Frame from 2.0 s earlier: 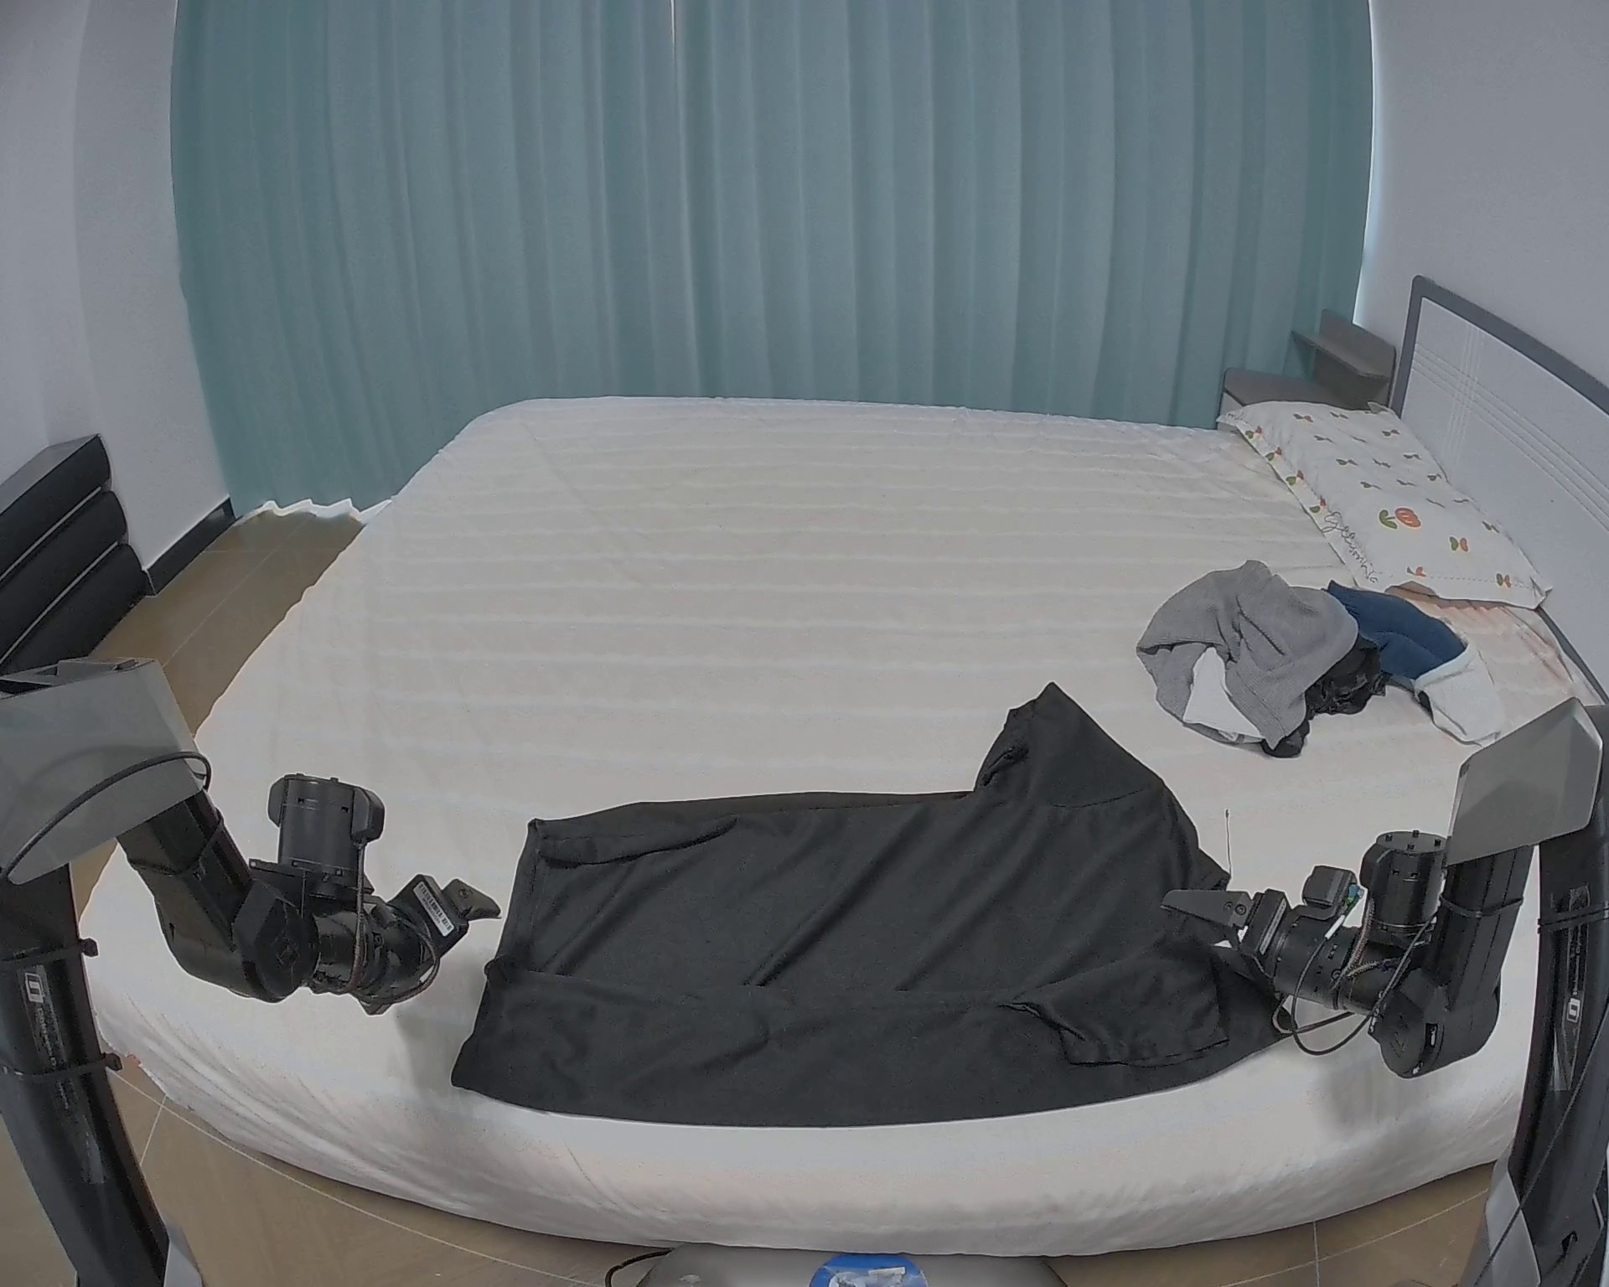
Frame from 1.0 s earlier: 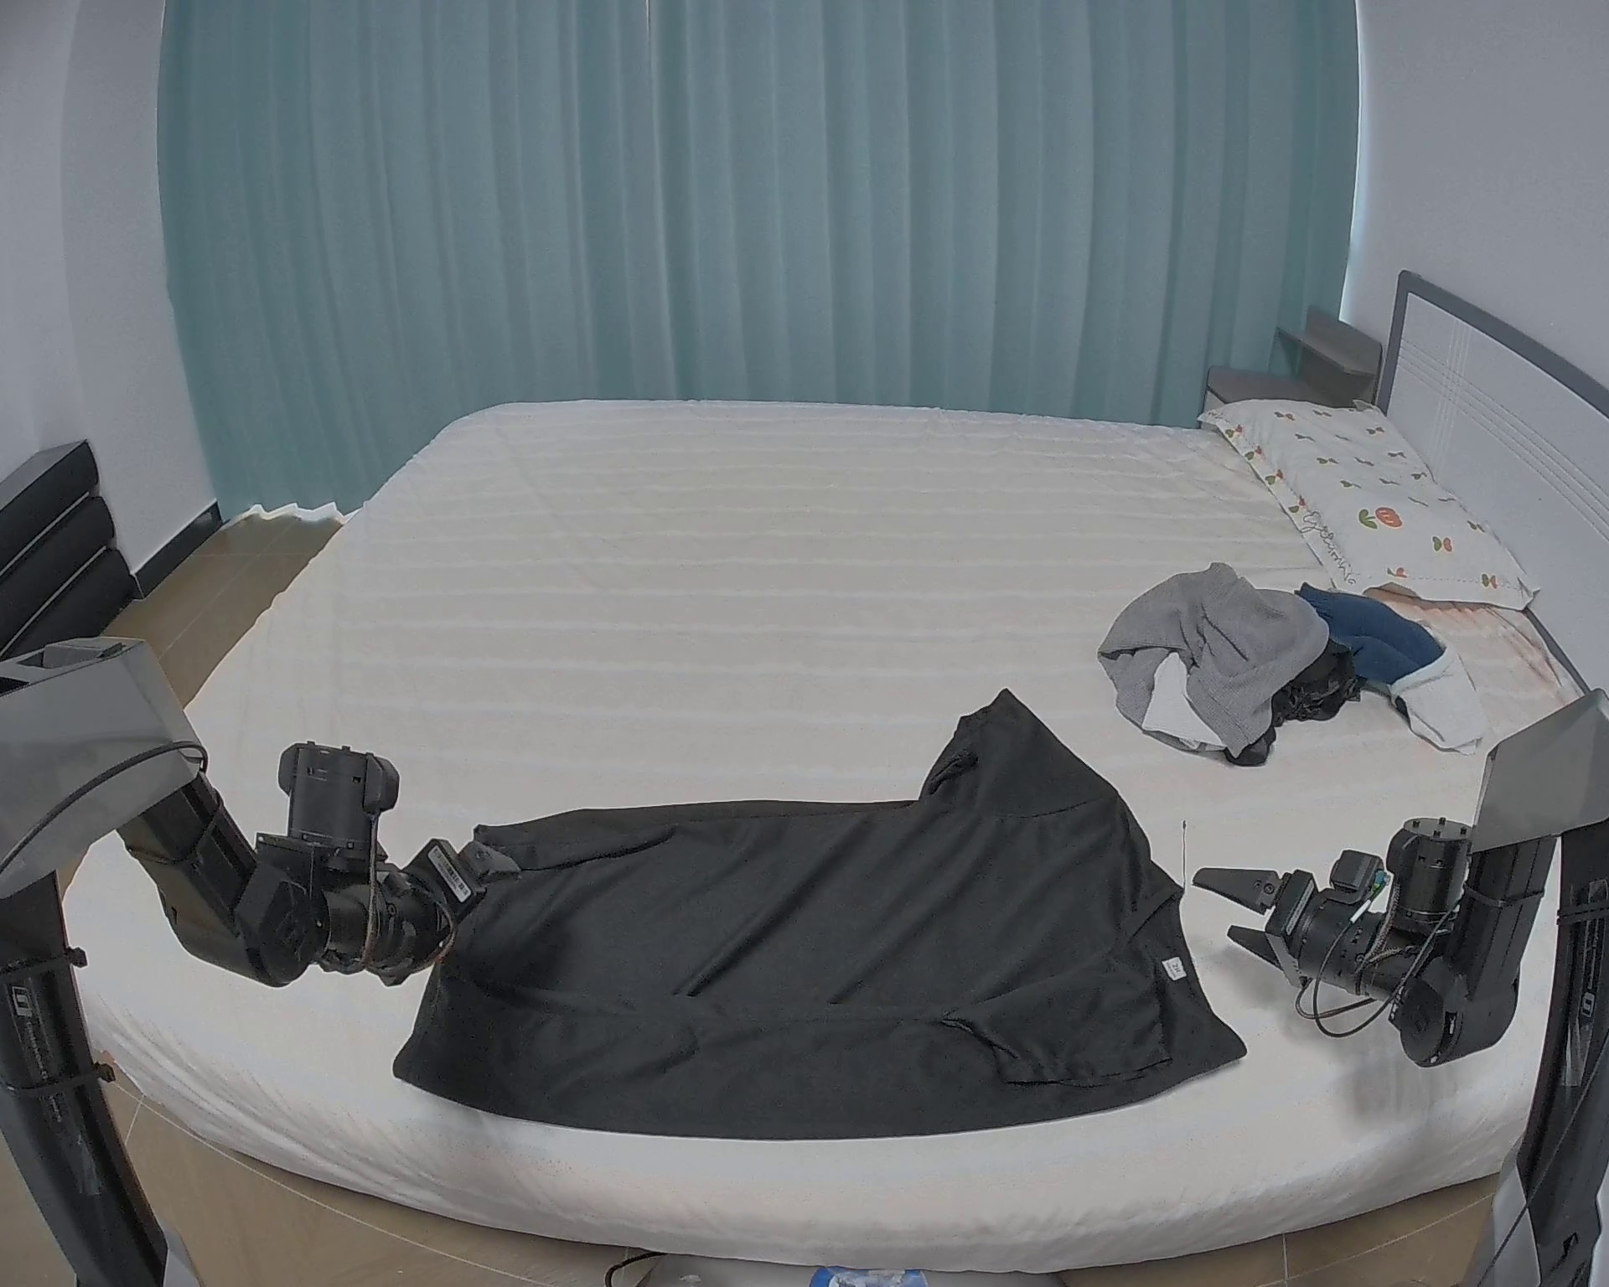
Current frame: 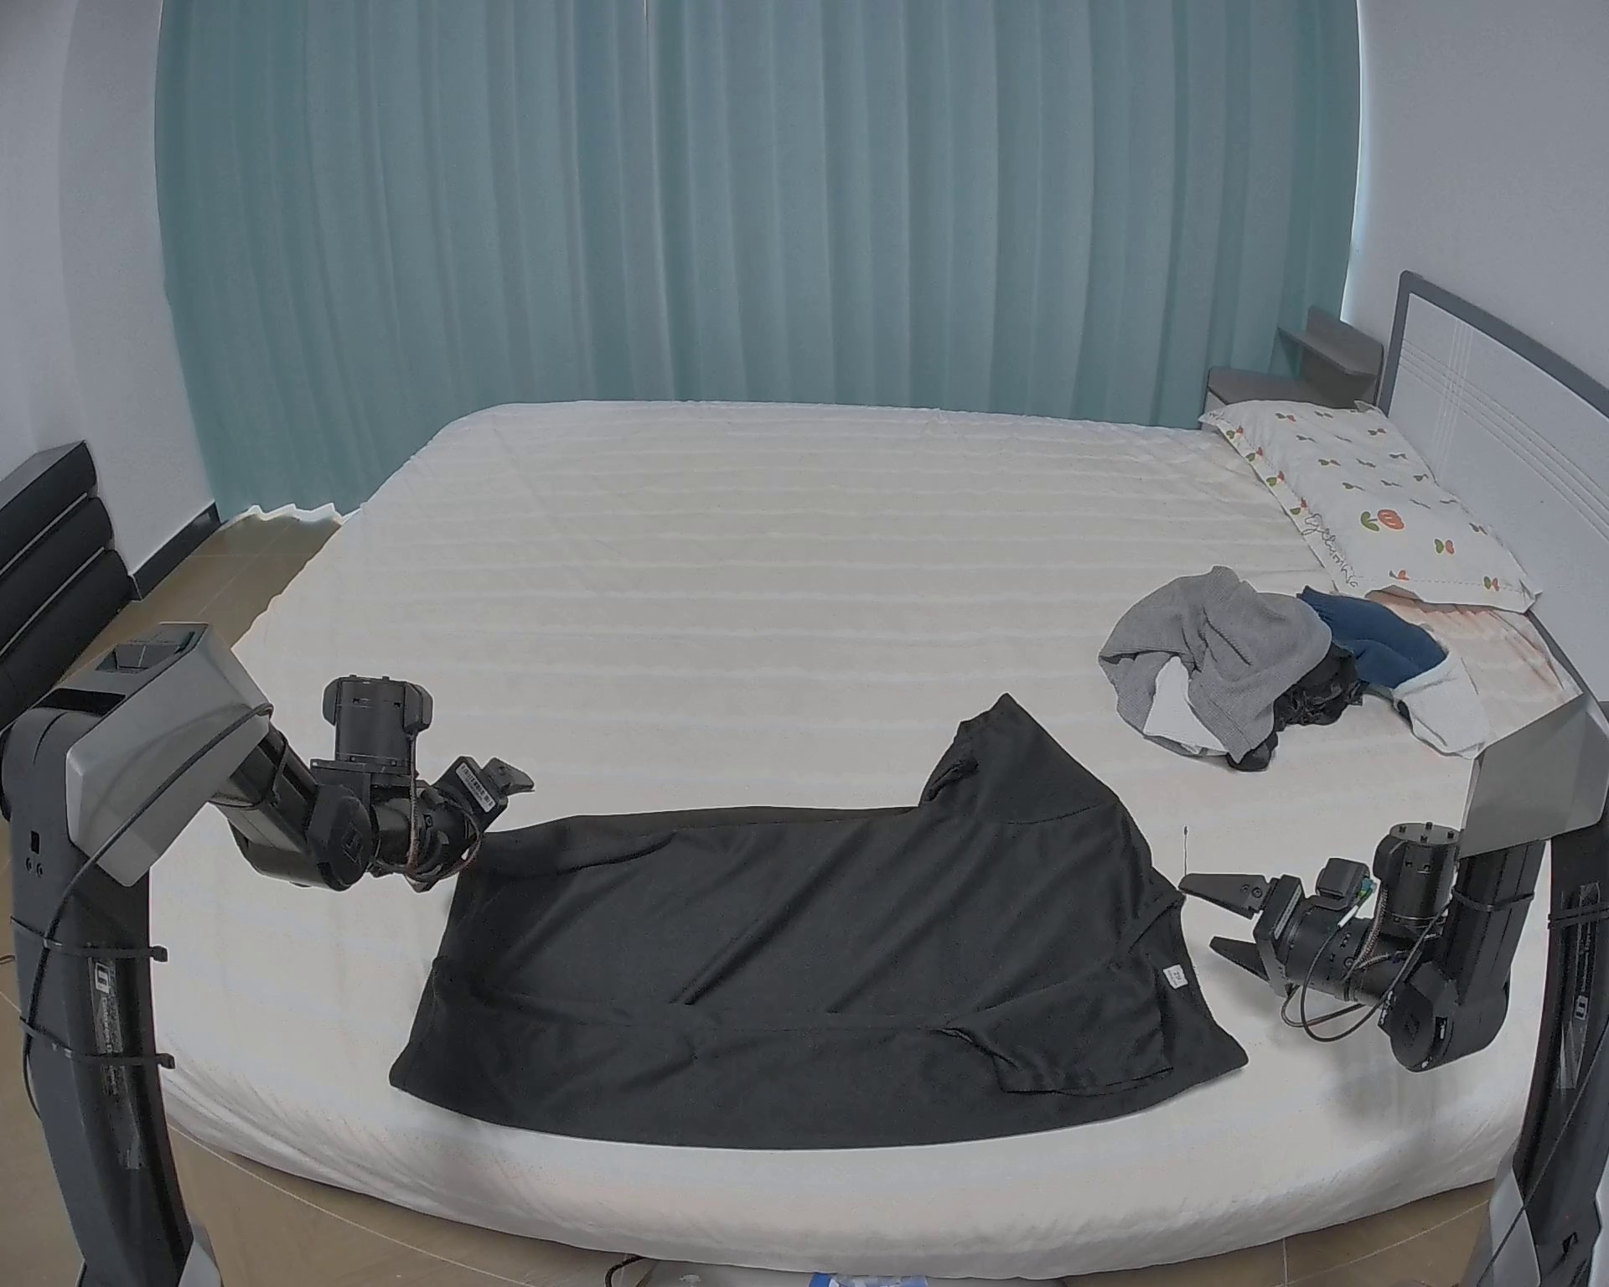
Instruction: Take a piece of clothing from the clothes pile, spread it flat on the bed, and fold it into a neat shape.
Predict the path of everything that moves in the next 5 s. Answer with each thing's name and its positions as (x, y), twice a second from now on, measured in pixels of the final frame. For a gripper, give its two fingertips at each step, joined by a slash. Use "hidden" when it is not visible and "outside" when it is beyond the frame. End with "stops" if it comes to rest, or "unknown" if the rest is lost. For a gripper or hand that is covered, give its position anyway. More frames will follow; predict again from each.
robot's left gripper: (460, 859)/(527, 789) (487, 847)/(521, 814) (472, 799)/(476, 795) (473, 815)/(476, 811) (472, 832)/(475, 828) (471, 839)/(474, 835) (470, 842)/(474, 838) (471, 840)/(474, 836) (471, 839)/(475, 835) (466, 819)/(469, 815) (436, 786)/(439, 782)
robot's right gripper: (1188, 873)/(1217, 931) (1187, 874)/(1217, 932) (1186, 874)/(1216, 932) (1183, 852)/(1214, 908) (1132, 769)/(1177, 823) (1055, 704)/(1120, 752) (1051, 718)/(1116, 762) (1048, 733)/(1114, 776) (1090, 761)/(1094, 764) (1106, 734)/(1110, 736) (1110, 727)/(1113, 729)

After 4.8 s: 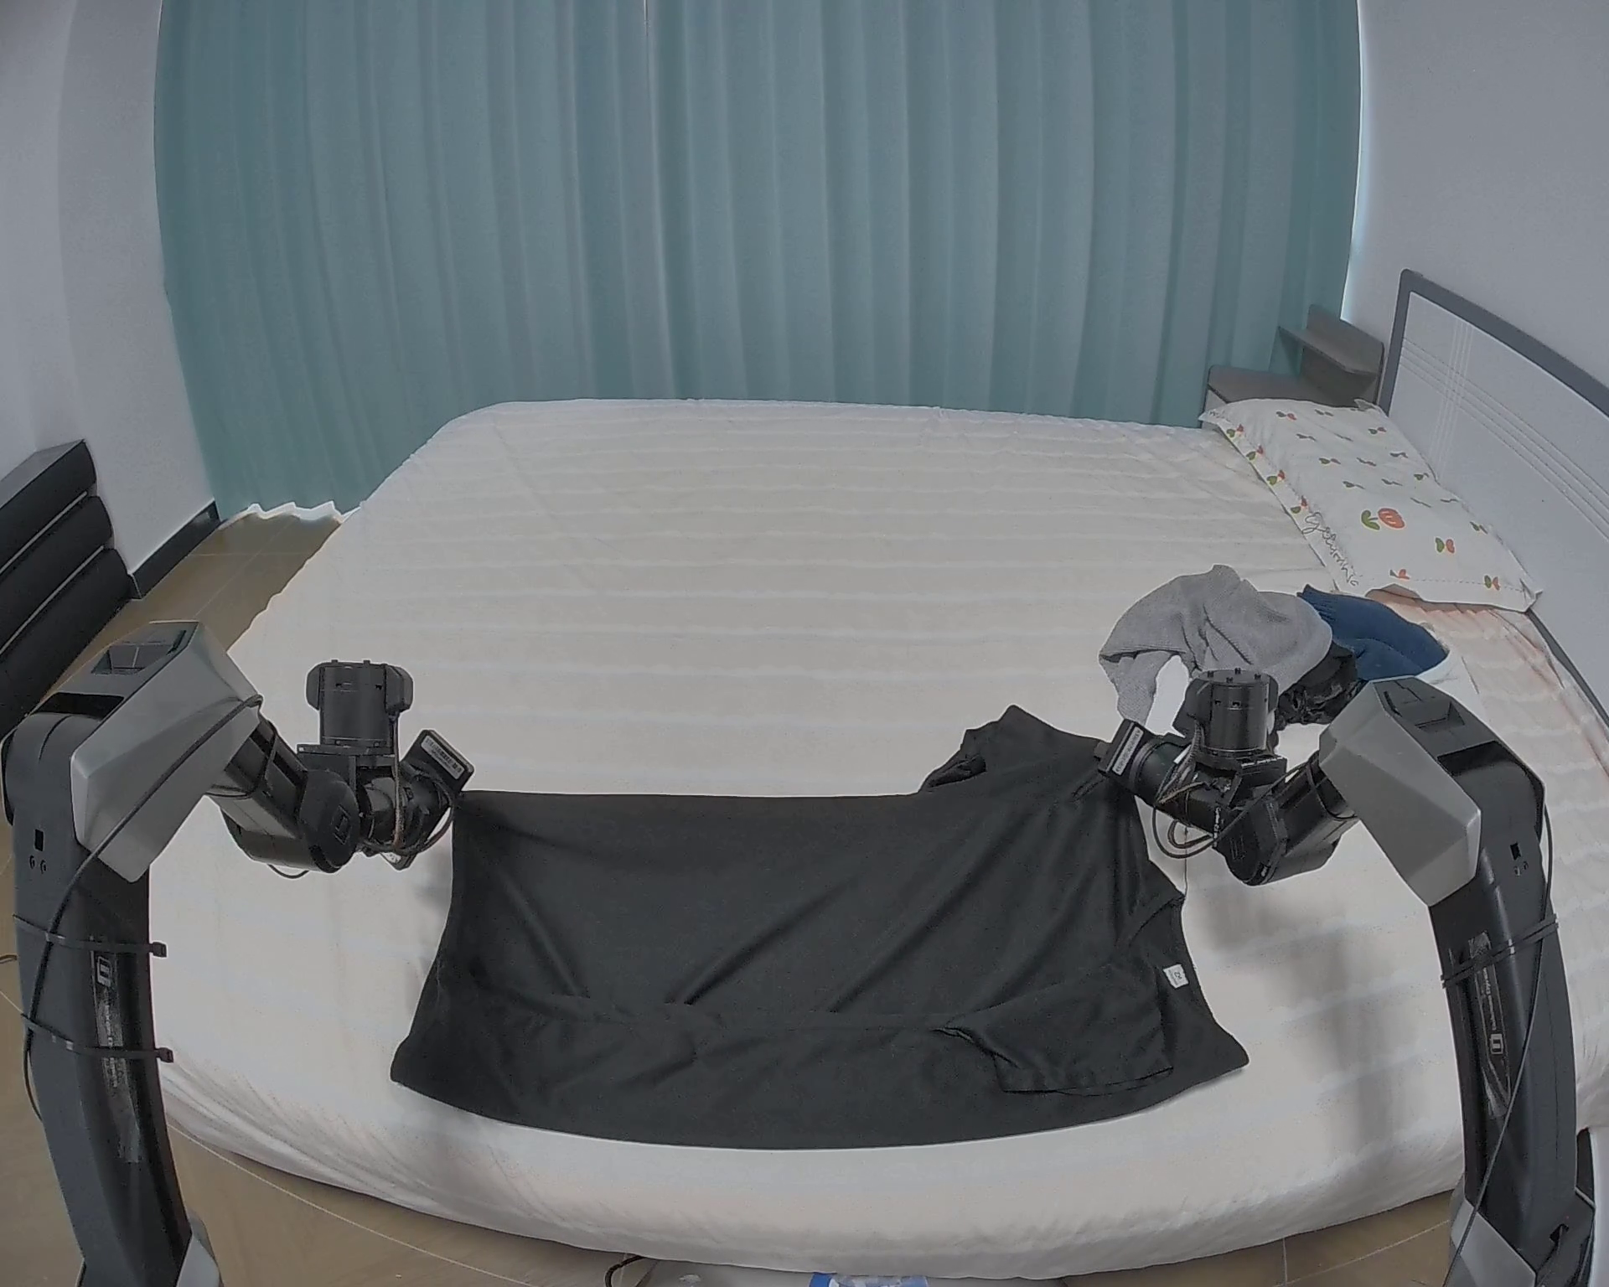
black T-shirt: (827, 948) (819, 944) (814, 944) (815, 948) (817, 950) (817, 947) (819, 944) (820, 946) (822, 964) (822, 990) (822, 1001)
robot's left gripper: (446, 795)/(449, 790) (428, 782)/(431, 777) (422, 780)/(424, 775) (424, 789)/(427, 784) (425, 786)/(428, 782) (423, 785)/(426, 780) (429, 785)/(432, 781) (431, 788)/(434, 783) (426, 818)/(430, 813) (424, 909)/(428, 905) (423, 972)/(427, 969)
robot's right gripper: (1109, 737)/(1112, 739) (1105, 741)/(1109, 744) (1109, 725)/(1112, 727) (1121, 731)/(1124, 734) (1121, 739)/(1124, 742) (1118, 731)/(1121, 734) (1136, 727)/(1138, 730) (1133, 734)/(1136, 737) (1145, 768)/(1148, 771) (1156, 863)/(1159, 865) (1157, 923)/(1160, 924)

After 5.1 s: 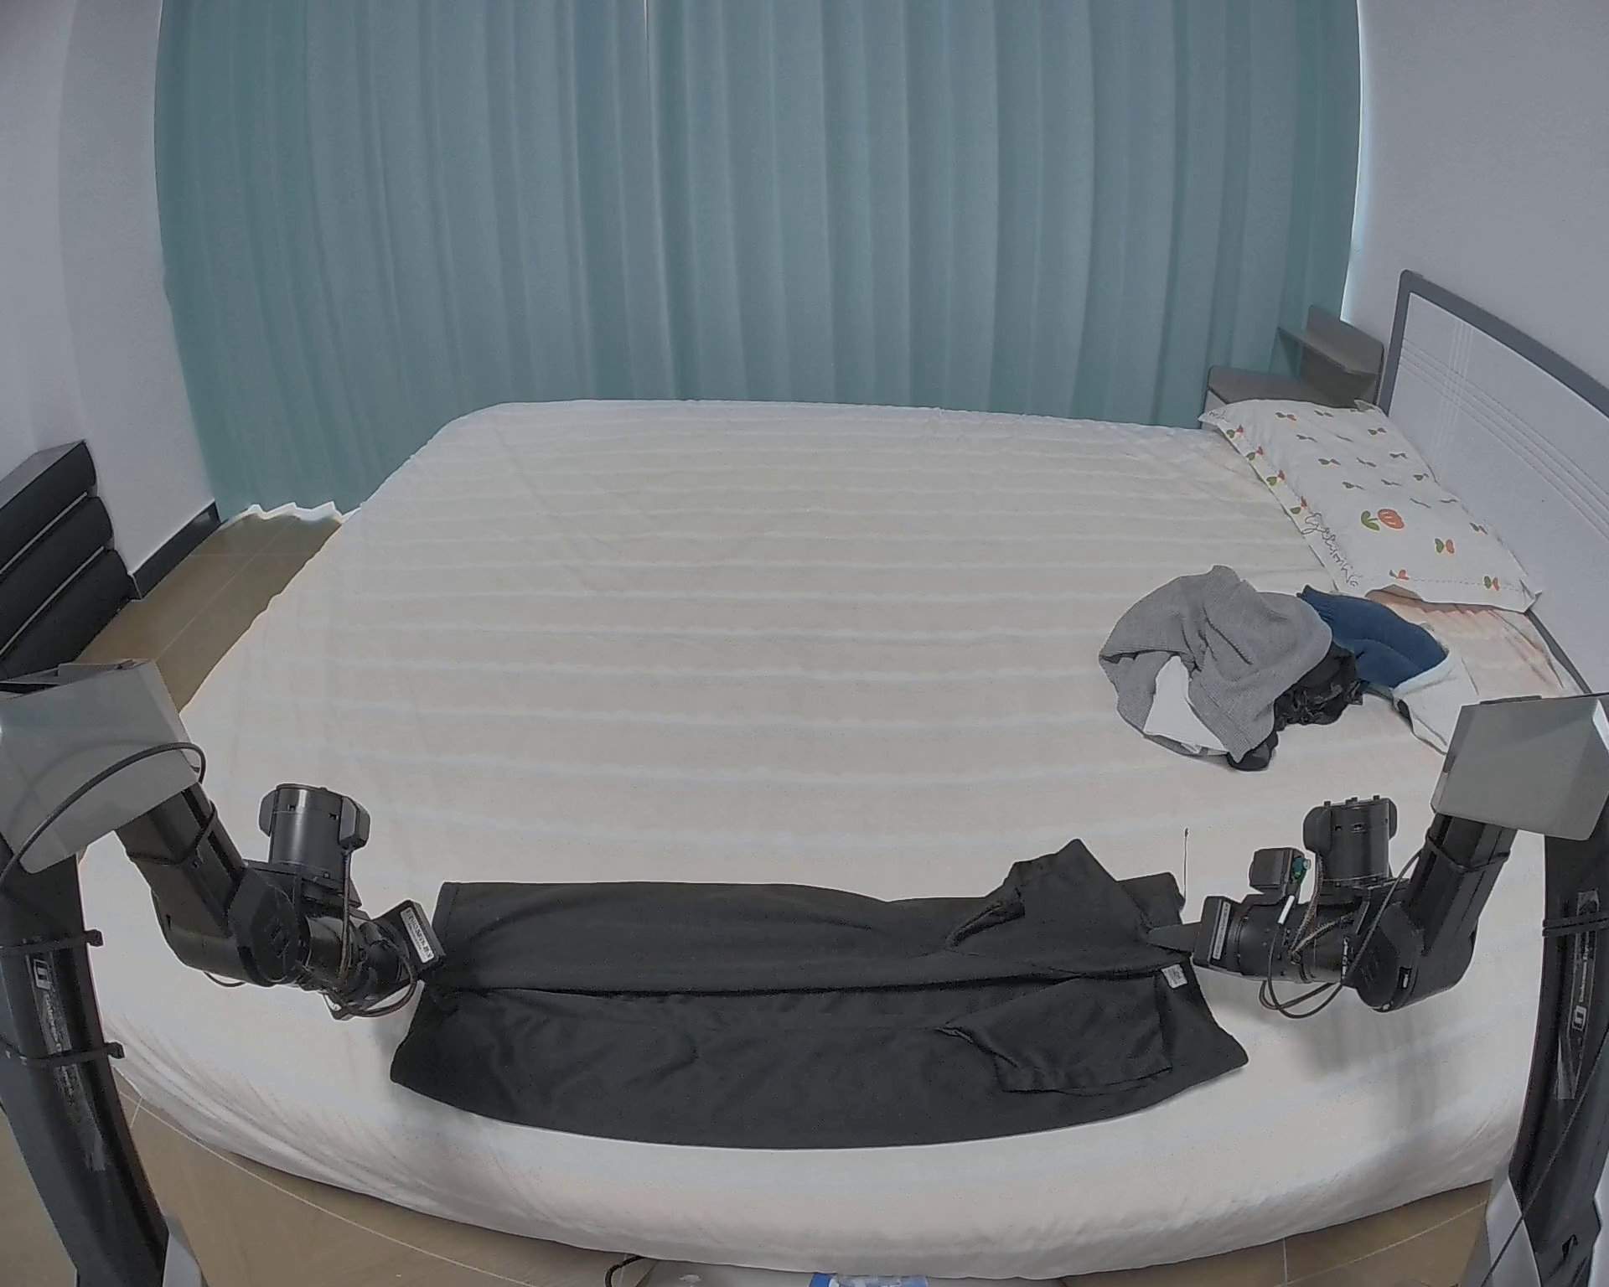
robot's left gripper: (422, 974)/(427, 972) (399, 989)/(451, 958) (361, 950)/(437, 887) (409, 919)/(480, 851) (448, 900)/(451, 896) (431, 889)/(434, 885) (431, 891)/(434, 886) (431, 891)/(434, 887) (425, 903)/(441, 882) (404, 930)/(464, 855) (404, 930)/(464, 855)
robot's right gripper: (1156, 926)/(1159, 927) (1125, 903)/(1184, 929) (1136, 847)/(1186, 896) (1139, 854)/(1190, 907) (1135, 861)/(1190, 914) (1128, 857)/(1182, 912) (1127, 843)/(1171, 887) (1167, 854)/(1170, 858) (1162, 848)/(1176, 864) (1120, 794)/(1174, 849) (1081, 855)/(1144, 892)

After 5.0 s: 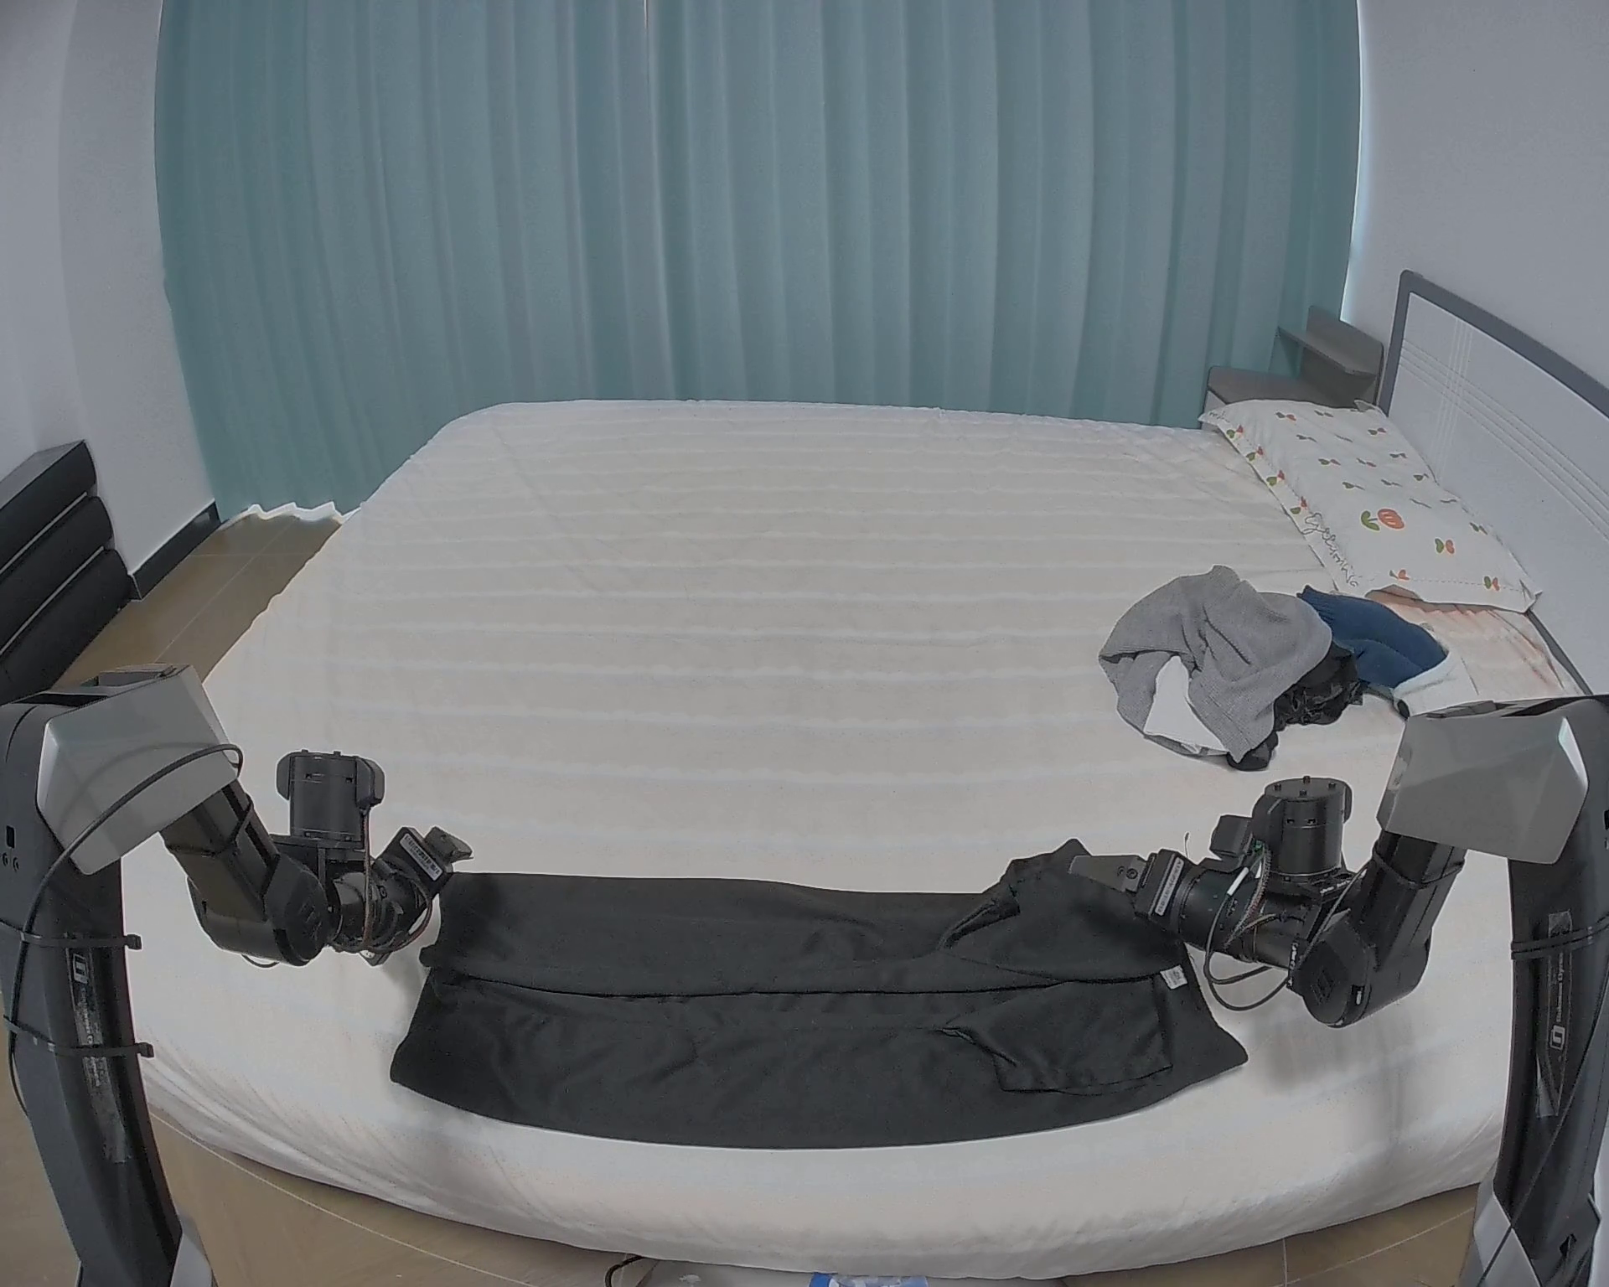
robot's left gripper: (404, 930)/(464, 855) (405, 929)/(465, 855) (404, 932)/(465, 857) (403, 931)/(464, 857) (391, 981)/(464, 915) (417, 983)/(479, 930) (434, 943)/(438, 939) (428, 926)/(432, 922) stops
robot's right gripper: (1081, 855)/(1144, 892) (1083, 876)/(1136, 901) (1129, 903)/(1132, 905) (1149, 937)/(1152, 938) (1132, 924)/(1185, 947) (1128, 892)/(1190, 929) (1092, 920)/(1167, 973) (1090, 902)/(1172, 959) (1062, 941)/(1146, 1002) (1063, 945)/(1146, 1005) (1087, 931)/(1152, 982)

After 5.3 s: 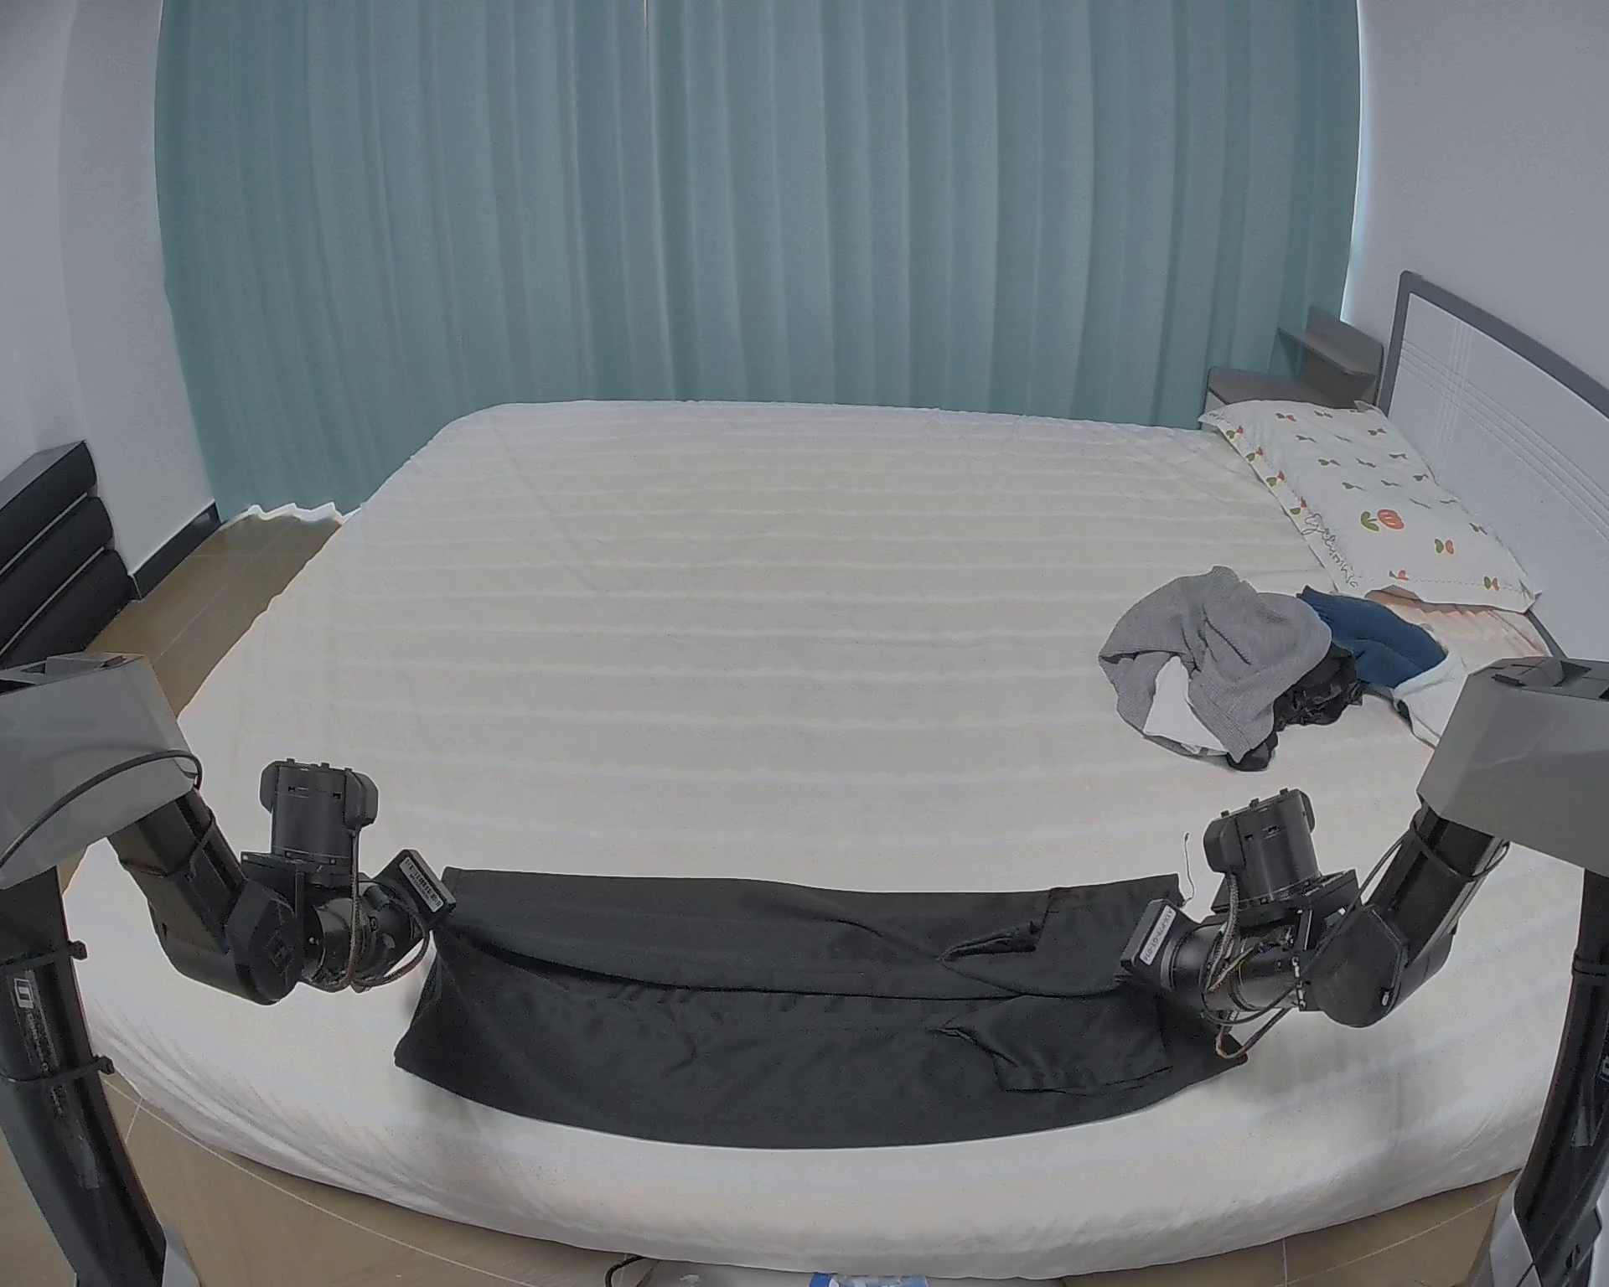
robot's left gripper: (430, 917)/(434, 913) (426, 860)/(429, 855) (426, 894)/(430, 890) (397, 933)/(464, 869) (401, 913)/(473, 846) (448, 889)/(452, 885) (426, 876)/(430, 873) (443, 923)/(449, 919) (418, 962)/(492, 915) (428, 989)/(491, 964) (416, 1016)/(420, 1015)
robot's right gripper: (1126, 951)/(1131, 954) (1135, 809)/(1138, 813) (1137, 831)/(1140, 835) stops

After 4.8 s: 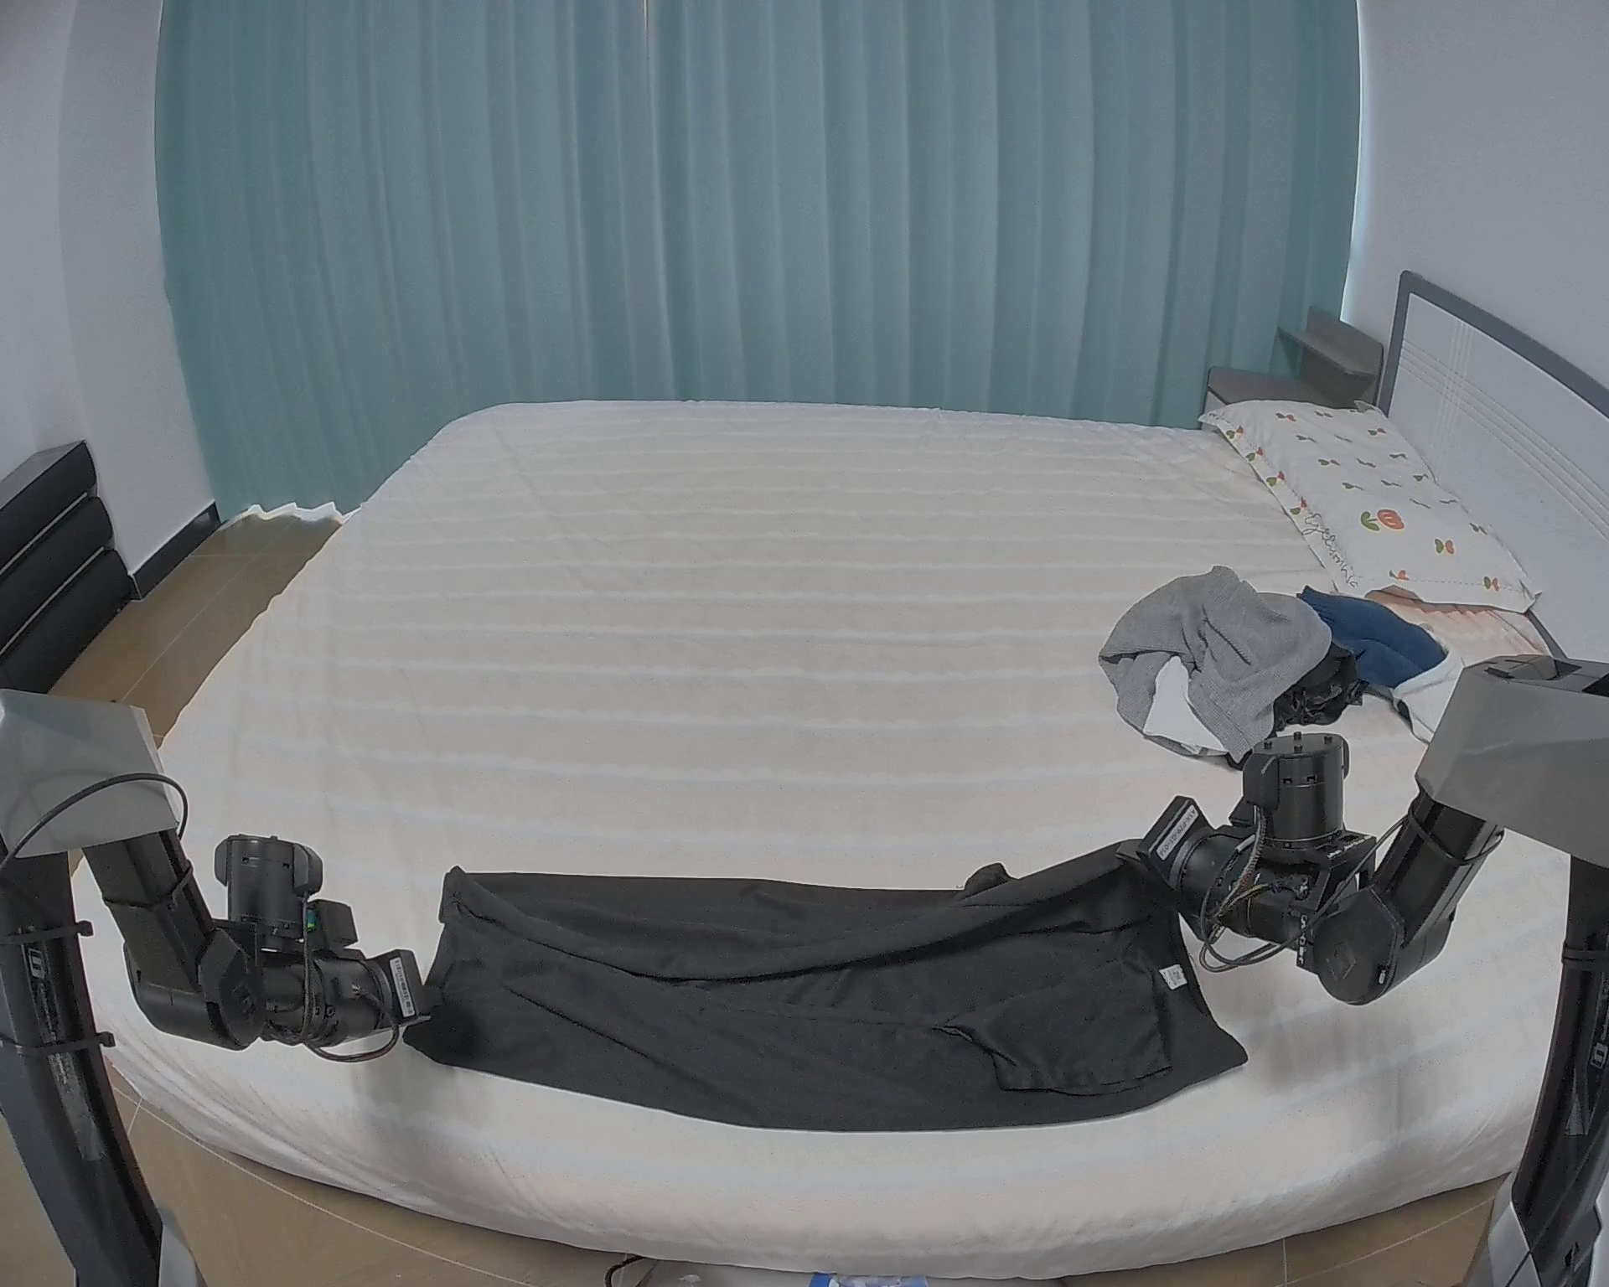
robot's left gripper: (429, 1005)/(433, 1004) (406, 1027)/(411, 1026) (362, 1035)/(447, 1022) (380, 934)/(448, 871) (421, 965)/(497, 909) (433, 921)/(438, 917) (426, 943)/(431, 939) (424, 955)/(429, 951) (422, 964)/(427, 961) (381, 982)/(459, 930) (376, 934)/(451, 872)
robot's right gripper: (1127, 838)/(1130, 842) (1129, 837)/(1132, 841) (1128, 836)/(1132, 840) (1128, 836)/(1131, 840) (1127, 837)/(1130, 841) (1127, 837)/(1130, 842) (1127, 831)/(1130, 835) (1133, 864)/(1137, 867) (1141, 946)/(1146, 947) (1104, 935)/(1186, 960) (1133, 859)/(1205, 908)

